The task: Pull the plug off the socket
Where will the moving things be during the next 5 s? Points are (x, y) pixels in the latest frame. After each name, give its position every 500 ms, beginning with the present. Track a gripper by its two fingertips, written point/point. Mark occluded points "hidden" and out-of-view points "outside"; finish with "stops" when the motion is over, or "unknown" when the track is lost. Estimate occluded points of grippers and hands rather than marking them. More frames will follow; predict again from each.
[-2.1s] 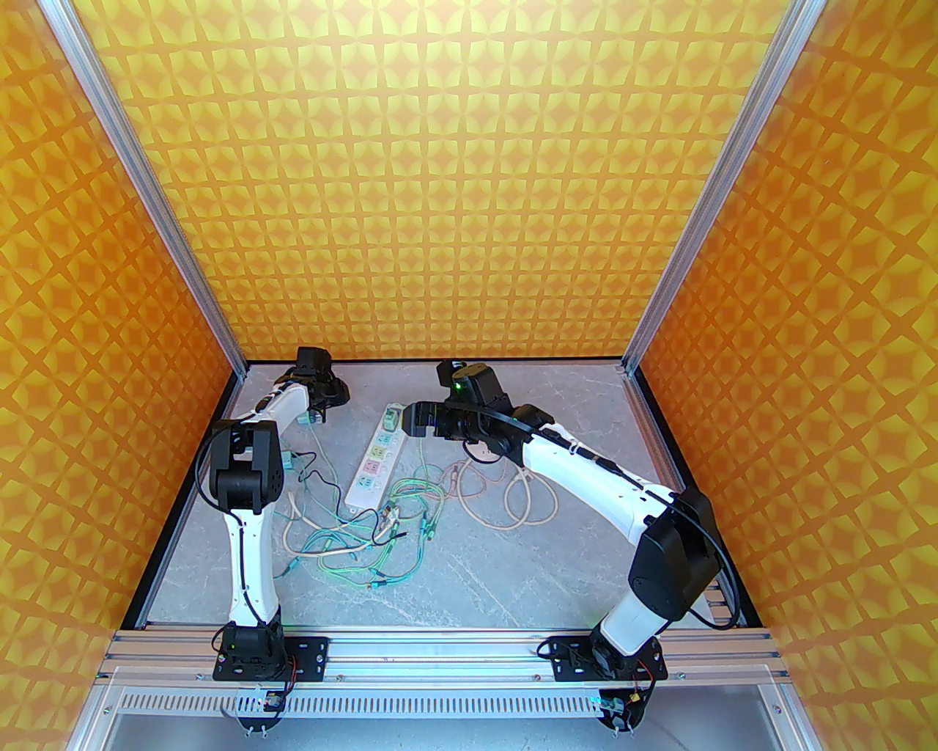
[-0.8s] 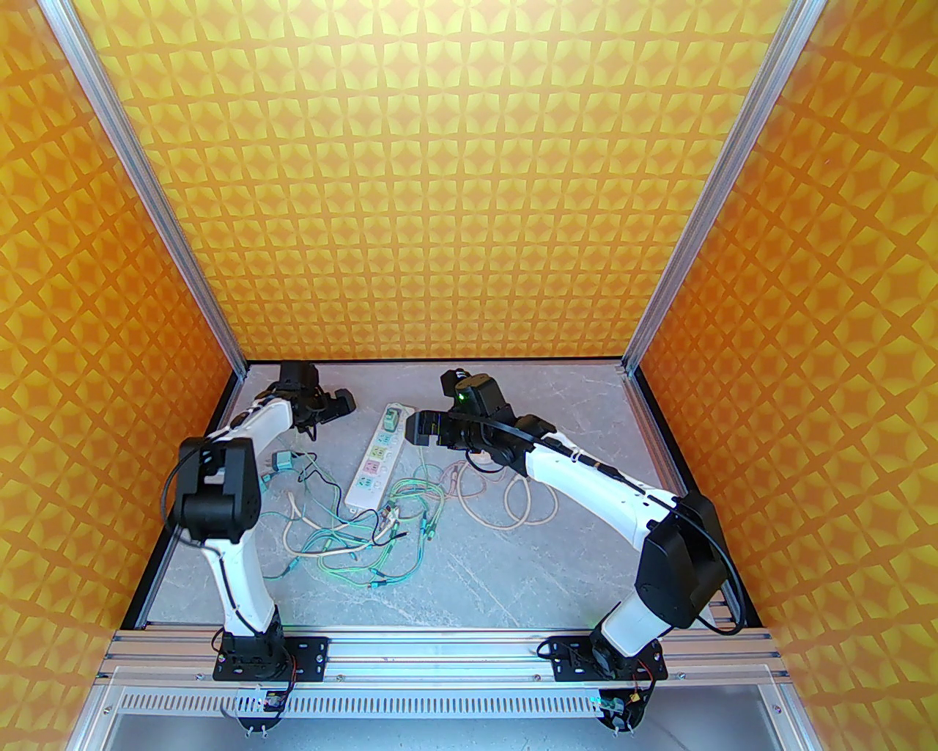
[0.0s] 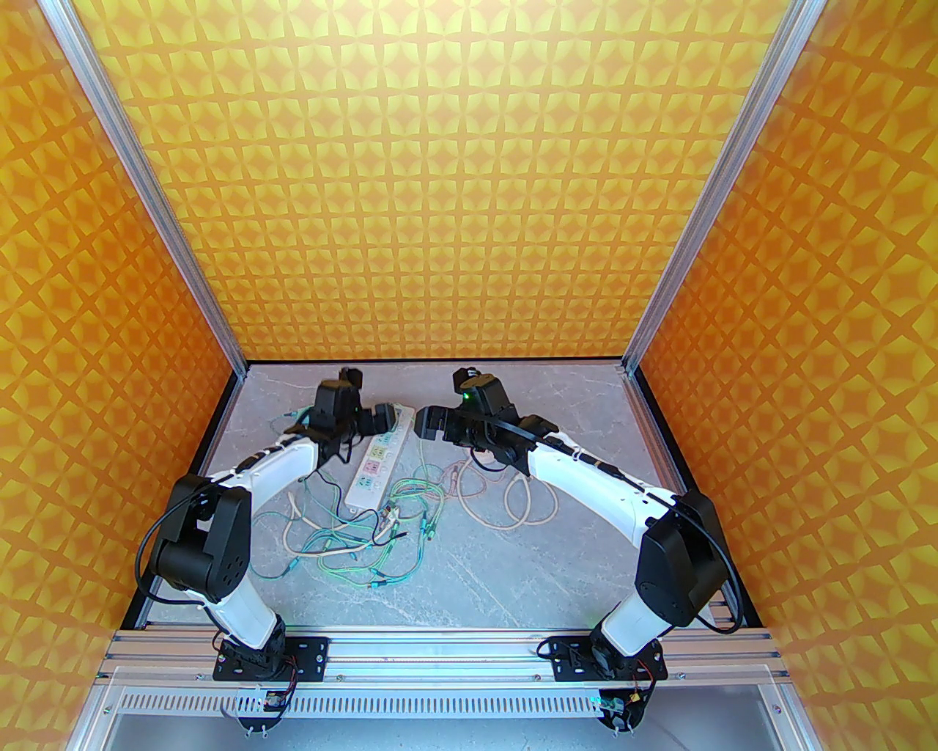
light green plug: (391, 420) (391, 420) hidden hidden (415, 428) stops
left gripper: (361, 411)/(383, 428) (372, 421)/(400, 434) (377, 417)/(402, 427) (390, 419)/(408, 429) (406, 424)/(421, 434) stops
right gripper: (427, 436)/(429, 421) (437, 430)/(440, 415) (443, 431)/(446, 417) (439, 420)/(442, 408) (435, 417)/(438, 408) (431, 423)/(435, 416) stops

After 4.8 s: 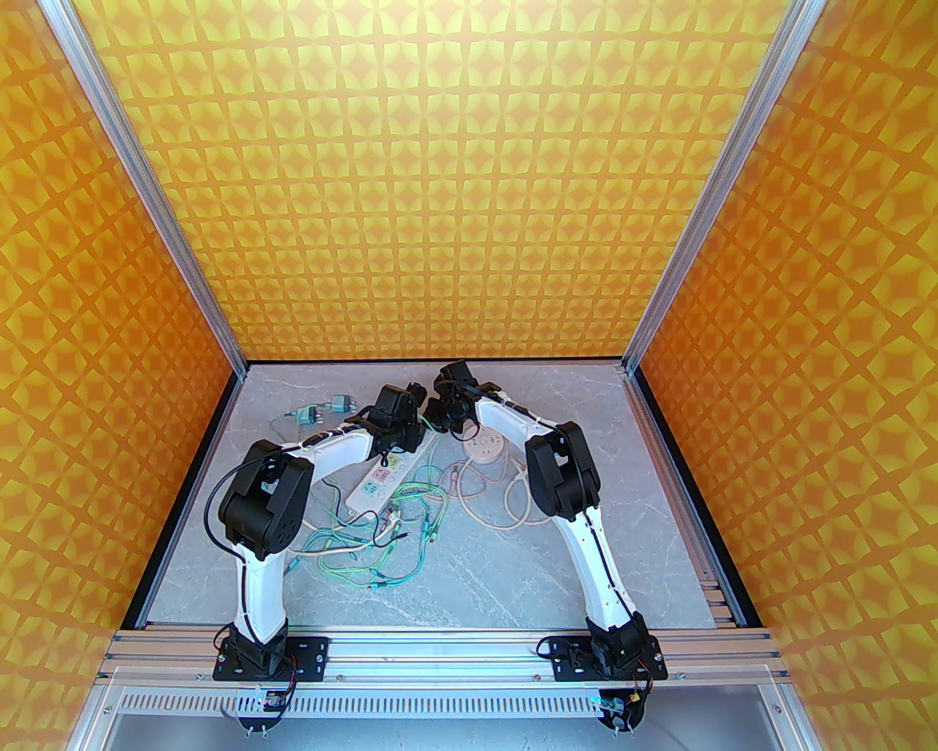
light green plug: (421, 430) hidden hidden hidden hidden hidden (342, 438) stops
left gripper: (412, 425)/(427, 437) (399, 420)/(414, 432) (380, 410)/(395, 421) (354, 408)/(369, 420) (333, 416)/(345, 429) (335, 424)/(337, 438) (343, 429)/(333, 446) (343, 434)/(322, 451) (343, 438)/(311, 457) (344, 436)/(306, 453) (333, 429)/(294, 449)
right gripper: (431, 425)/(435, 420) (431, 424)/(435, 419) (425, 411)/(430, 405) (431, 387)/(436, 380) (440, 387)/(445, 379) (445, 394)/(449, 387) (448, 398)/(452, 391) (450, 401)/(454, 393) (453, 403)/(457, 396) (454, 406)/(458, 398) (459, 415)/(466, 404)

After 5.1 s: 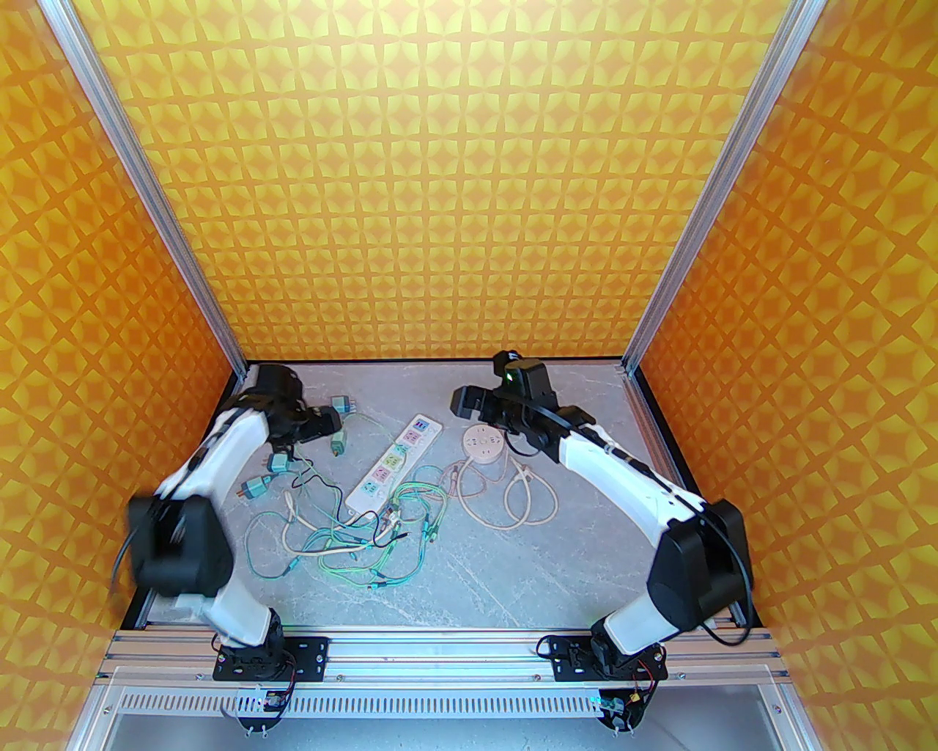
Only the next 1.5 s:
left gripper: (330, 427)/(292, 449) (288, 442)/(299, 450) (269, 452)/(307, 451) (274, 453)/(311, 452)
right gripper: (460, 417)/(467, 405) (506, 440)/(549, 435) (536, 453)/(596, 451) (542, 452)/(601, 452)

